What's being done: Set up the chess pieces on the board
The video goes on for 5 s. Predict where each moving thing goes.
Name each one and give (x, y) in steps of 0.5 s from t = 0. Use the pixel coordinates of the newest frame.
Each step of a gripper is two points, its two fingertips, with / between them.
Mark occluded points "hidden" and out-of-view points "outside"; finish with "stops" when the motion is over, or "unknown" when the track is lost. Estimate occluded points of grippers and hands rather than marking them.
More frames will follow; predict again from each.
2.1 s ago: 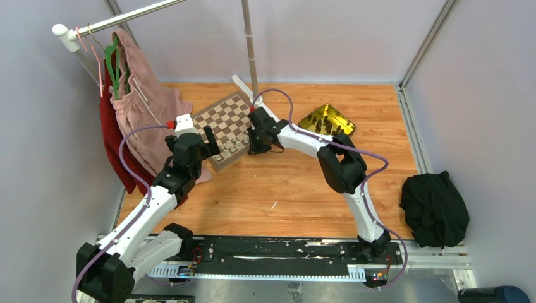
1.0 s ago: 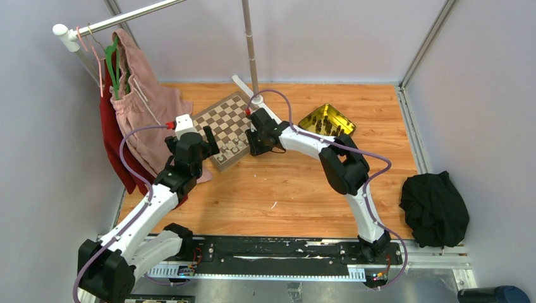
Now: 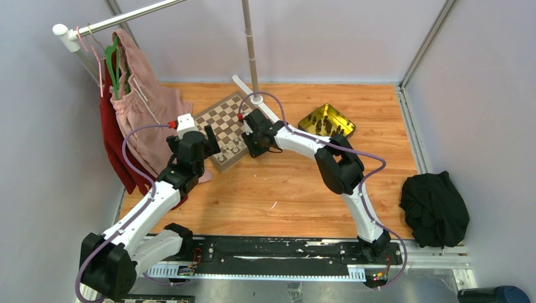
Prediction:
wooden chessboard: (234, 131) (234, 131) (236, 132) (242, 139) (253, 150) (263, 162) (270, 169) (274, 174) stops
robot's left gripper: (187, 145)/(211, 138) (187, 146)/(211, 139) (187, 146)/(211, 139) (185, 146)/(210, 138) (185, 147)/(209, 139) (184, 149)/(208, 141) (190, 151)/(214, 144) (194, 150)/(219, 143) (195, 150)/(219, 144) (196, 150)/(220, 144) (199, 143)/(223, 137)
robot's right gripper: (252, 156)/(255, 154) (252, 156)/(254, 155) (255, 158)/(257, 157) (263, 165)/(265, 163) (277, 176)/(279, 175) (290, 188)/(292, 186) (299, 197)/(301, 196) (305, 203)/(307, 201) (305, 204)/(307, 203) (305, 204)/(310, 201) (307, 198)/(314, 194)

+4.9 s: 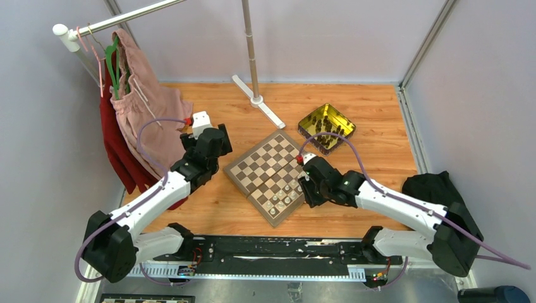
tall dark chess piece: (328, 125) hidden hidden hidden hidden (328, 125) (328, 125) (327, 121) (327, 119) (272, 141) (267, 145)
robot's left gripper: (198, 145)/(223, 138) (217, 118)/(242, 115) (234, 111)/(258, 110) (236, 112)/(259, 111) (234, 117)/(257, 117) (234, 116)/(257, 117) (234, 116)/(257, 117) (233, 118)/(256, 118) (223, 120)/(246, 119) (203, 136)/(227, 132) (198, 141)/(222, 135)
robot's right gripper: (307, 200)/(313, 196) (312, 164)/(321, 161) (319, 136)/(326, 135) (322, 125)/(329, 125) (328, 122)/(334, 122) (328, 125)/(333, 125) (329, 125)/(332, 125) (329, 121)/(332, 121) (310, 114)/(313, 114) (276, 132)/(278, 131) (261, 141)/(264, 140)

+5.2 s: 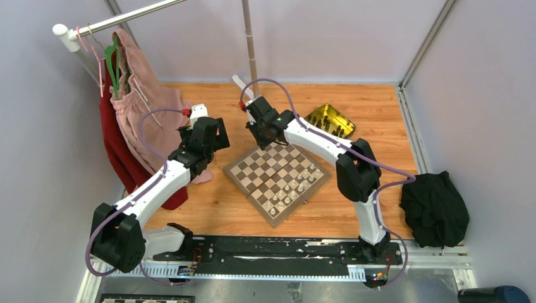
tall dark chess piece: (263, 148) (256, 153) stops
robot's right gripper: (259, 144)/(261, 142) (251, 150)/(253, 148) (251, 153)/(253, 151) (251, 153)/(253, 151) (251, 153)/(253, 151) (250, 154)/(252, 152) (250, 154)/(252, 153) (250, 154)/(252, 153) (253, 153)/(255, 151) stops

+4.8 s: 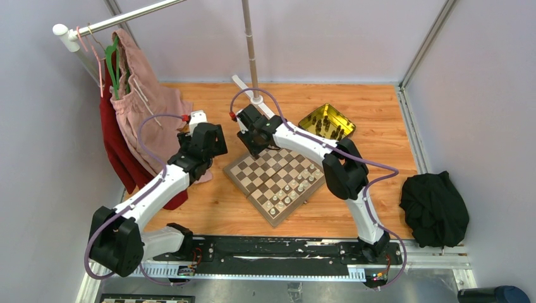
robot's left gripper: (195, 148)/(219, 142) (195, 144)/(219, 138) (196, 138)/(221, 132) (199, 139)/(223, 133) (203, 135)/(226, 130) (205, 134)/(228, 129) stops
robot's right gripper: (251, 153)/(255, 150) (250, 151)/(255, 147) (272, 121)/(279, 118) (324, 116)/(331, 115) (331, 123)/(337, 123) (328, 119)/(333, 119) (326, 120)/(331, 120) (327, 121)/(329, 121) (327, 120)/(328, 120) (328, 119)/(329, 119) (329, 112)/(330, 112)

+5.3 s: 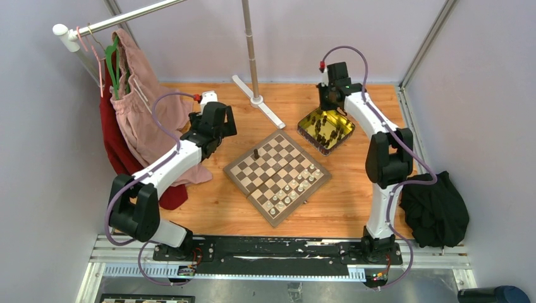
robot's right gripper: (320, 108)/(321, 108) (286, 119)/(287, 118) (274, 129)/(275, 129) (271, 137)/(272, 136) (272, 140)/(272, 139) (271, 140)/(273, 139) (270, 139)/(273, 136) (275, 127)/(280, 124) (313, 112)/(319, 110) (316, 118)/(322, 117) (318, 119)/(323, 118)

